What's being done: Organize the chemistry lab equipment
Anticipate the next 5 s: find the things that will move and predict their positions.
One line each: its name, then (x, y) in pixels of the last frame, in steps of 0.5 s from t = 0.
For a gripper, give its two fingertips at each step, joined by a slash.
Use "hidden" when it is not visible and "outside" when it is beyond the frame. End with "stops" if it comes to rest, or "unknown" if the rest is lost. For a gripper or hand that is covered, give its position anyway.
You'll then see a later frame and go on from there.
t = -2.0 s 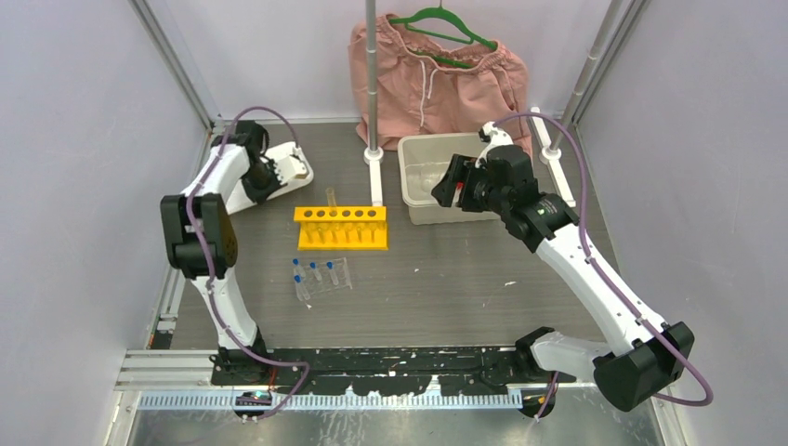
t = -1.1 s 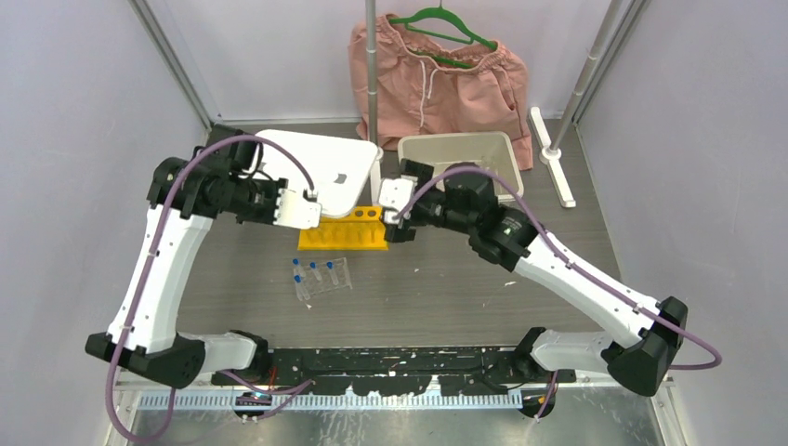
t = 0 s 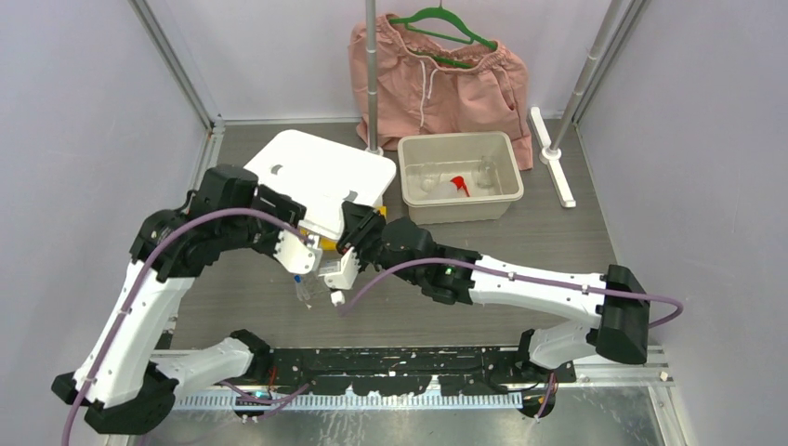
white bin lid: (319, 182) (359, 141) (426, 137) (455, 140) (452, 154) (453, 162) stops
robot's left gripper: (290, 198)/(282, 225) (287, 100)/(314, 146) (260, 69)/(304, 107) (294, 120)/(323, 153) (323, 139)/(346, 166) (347, 134)/(368, 159) (369, 124)/(390, 148) (377, 122)/(399, 142) (378, 121)/(399, 141) (384, 128)/(405, 147) (383, 128)/(403, 147)
robot's right gripper: (345, 208)/(343, 203) (380, 171)/(383, 164) (455, 152)/(461, 151) (485, 140)/(487, 144) (483, 156)/(485, 161) (484, 165)/(503, 190) (502, 171)/(529, 194) (499, 178)/(526, 196) (508, 179)/(528, 194) (510, 177)/(530, 191) (510, 172)/(531, 185)

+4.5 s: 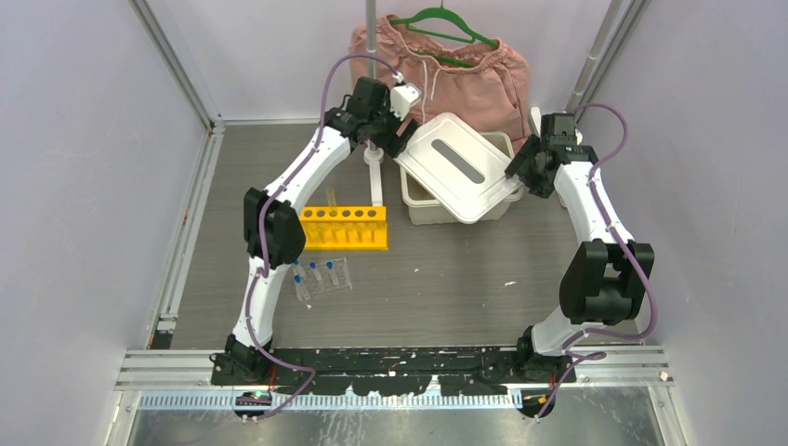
robot's left gripper: (384, 128)/(405, 147) (383, 129)/(403, 148) (381, 133)/(401, 153) (383, 146)/(402, 166) (386, 155)/(405, 173) (395, 164)/(413, 183) (400, 170)/(419, 188) (400, 175)/(418, 192) (390, 167)/(412, 186) (379, 154)/(401, 169) (385, 159)/(405, 172)
robot's right gripper: (510, 177)/(530, 191) (510, 170)/(531, 183) (513, 159)/(532, 170) (510, 148)/(530, 160) (505, 140)/(526, 154) (503, 137)/(526, 152) (501, 136)/(525, 151) (502, 139)/(525, 154) (503, 140)/(527, 156) (517, 133)/(543, 151) (508, 159)/(520, 168)

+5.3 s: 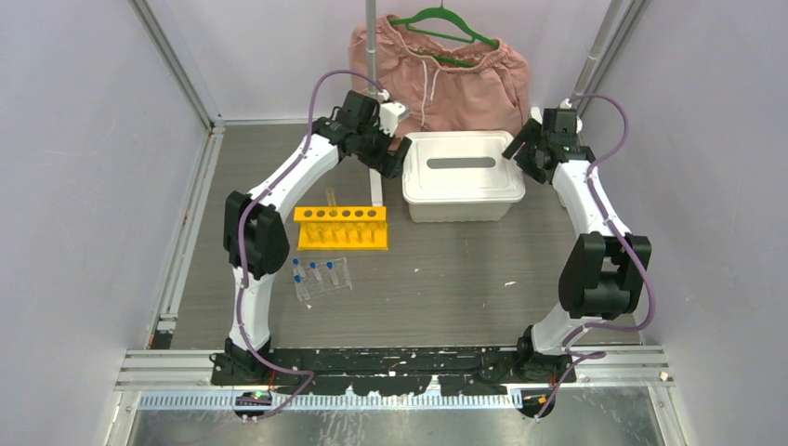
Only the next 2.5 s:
robot's left gripper: (377, 156)/(402, 173) (258, 148)/(295, 160) (249, 238)/(280, 239) (257, 232)/(287, 229) (255, 220)/(284, 217) (266, 217)/(297, 218)
robot's right gripper: (505, 155)/(526, 171) (517, 173)/(547, 193) (519, 221)/(549, 239) (519, 216)/(550, 231) (517, 216)/(548, 229) (515, 212)/(546, 224)

